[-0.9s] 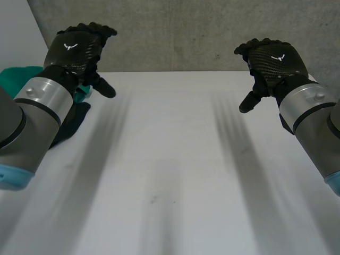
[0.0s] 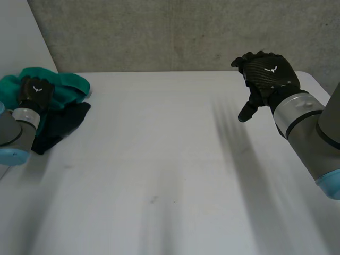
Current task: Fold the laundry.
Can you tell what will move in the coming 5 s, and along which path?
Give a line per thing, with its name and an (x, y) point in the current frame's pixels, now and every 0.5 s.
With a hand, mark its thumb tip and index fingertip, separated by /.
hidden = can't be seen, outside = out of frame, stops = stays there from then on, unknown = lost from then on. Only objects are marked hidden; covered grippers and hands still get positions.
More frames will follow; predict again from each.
green towel: (44, 92) (165, 123) (206, 182) (206, 182) (211, 152) (206, 133) (187, 130) (174, 130) (187, 140) (199, 150) (208, 156)
left robot hand: (51, 110)/(55, 90) (172, 116)/(176, 86) (156, 155)/(168, 104) (154, 166)/(167, 130) (146, 115)/(155, 91) (138, 81)/(146, 63) (131, 73)/(139, 52) (125, 71)/(133, 47) (127, 90)/(133, 68) (128, 108)/(133, 89) (128, 119)/(132, 102)
right robot hand: (242, 119)/(233, 65) (244, 112)/(237, 55) (256, 133)/(232, 86) (253, 172)/(225, 133) (262, 132)/(242, 105) (261, 118)/(247, 95) (245, 145)/(233, 110) (234, 165)/(223, 123) (238, 161)/(222, 128) (242, 156)/(222, 133) (248, 161)/(225, 142)

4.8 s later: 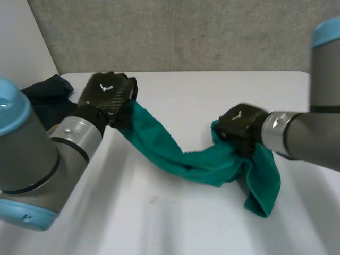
green towel: (207, 156) (209, 157) (210, 158) (211, 158) (214, 156) (195, 146) (191, 103) (194, 99) (200, 133) (202, 132) (203, 140)
left robot hand: (129, 119)/(133, 102) (126, 119)/(130, 102) (122, 118)/(127, 102) (119, 117)/(124, 101) (114, 114)/(119, 99) (93, 103)/(99, 86) (102, 68)/(108, 51) (104, 95)/(111, 77) (111, 127)/(119, 111) (105, 126)/(111, 109) (91, 141)/(100, 124)
right robot hand: (245, 153)/(222, 136) (252, 174)/(231, 151) (259, 195)/(241, 165) (265, 207)/(251, 175) (270, 180)/(261, 164) (282, 141)/(266, 124) (265, 85)/(256, 71) (258, 110)/(243, 88) (260, 148)/(243, 115) (276, 149)/(266, 127) (302, 157)/(292, 145)

